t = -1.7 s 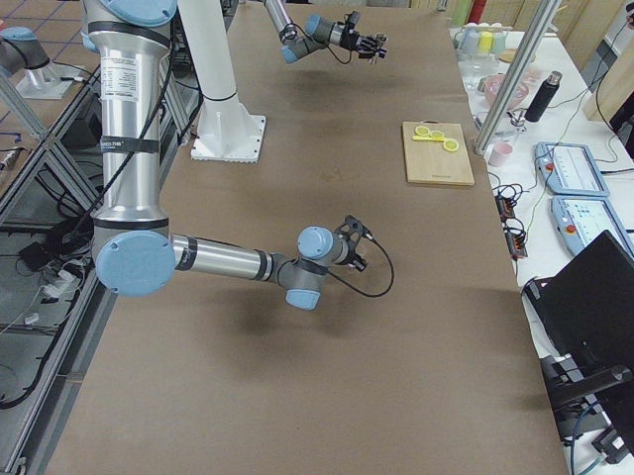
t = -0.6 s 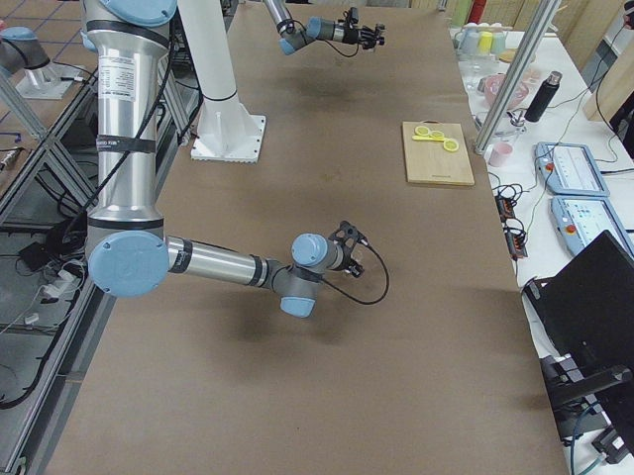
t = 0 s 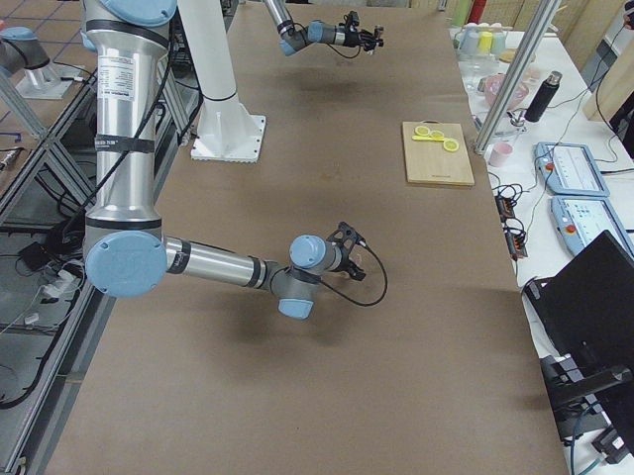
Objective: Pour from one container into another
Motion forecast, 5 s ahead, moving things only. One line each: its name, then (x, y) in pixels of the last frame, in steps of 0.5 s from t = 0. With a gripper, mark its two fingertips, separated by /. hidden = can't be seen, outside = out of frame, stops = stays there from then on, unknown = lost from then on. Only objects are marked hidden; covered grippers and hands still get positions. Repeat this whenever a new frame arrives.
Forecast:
steel jigger: (375, 41) (375, 42) (375, 43) (374, 45) (374, 47) (374, 50) (374, 51) stops
robot's right gripper: (342, 255)/(362, 272) (335, 258)/(355, 276) (322, 271)/(341, 292) (319, 290)/(331, 319) (318, 319)/(324, 351) (330, 347)/(335, 381) (340, 353)/(343, 389) (348, 342)/(349, 378) (352, 329)/(346, 364) (356, 318)/(350, 353) (357, 304)/(353, 338)

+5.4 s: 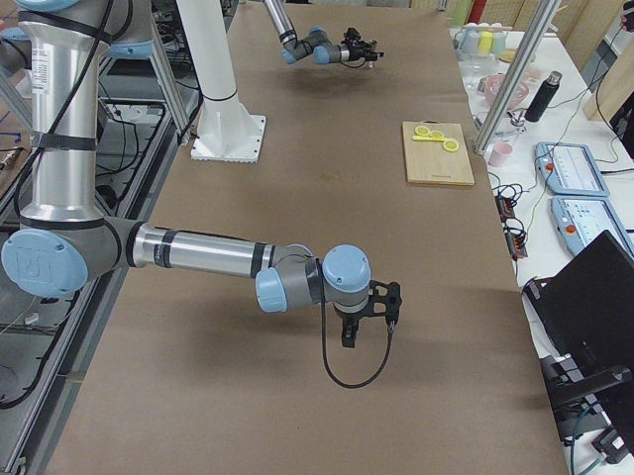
robot's left gripper: (373, 49)/(381, 57) (371, 45)/(379, 54) (367, 40)/(375, 49) (364, 35)/(373, 44) (363, 30)/(371, 40) (366, 32)/(372, 43) (367, 44)/(371, 57) (364, 61)/(363, 74) (366, 62)/(359, 75) (376, 45)/(365, 57) (388, 18)/(377, 27)
robot's right gripper: (356, 303)/(352, 338) (347, 302)/(349, 336) (334, 319)/(339, 353) (334, 329)/(341, 363) (332, 326)/(338, 360) (332, 323)/(338, 357) (339, 308)/(342, 342) (337, 302)/(338, 336) (336, 304)/(338, 338) (341, 301)/(340, 335) (344, 300)/(341, 334)

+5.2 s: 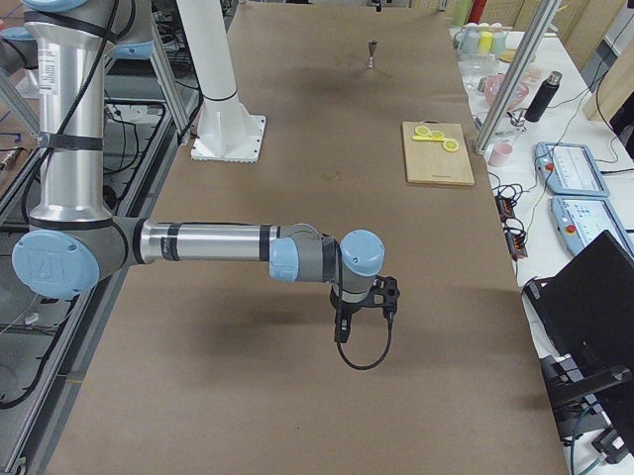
robot's left gripper: (387, 9)/(377, 17) outside/(369, 2) outside outside/(342, 1) outside outside outside stops

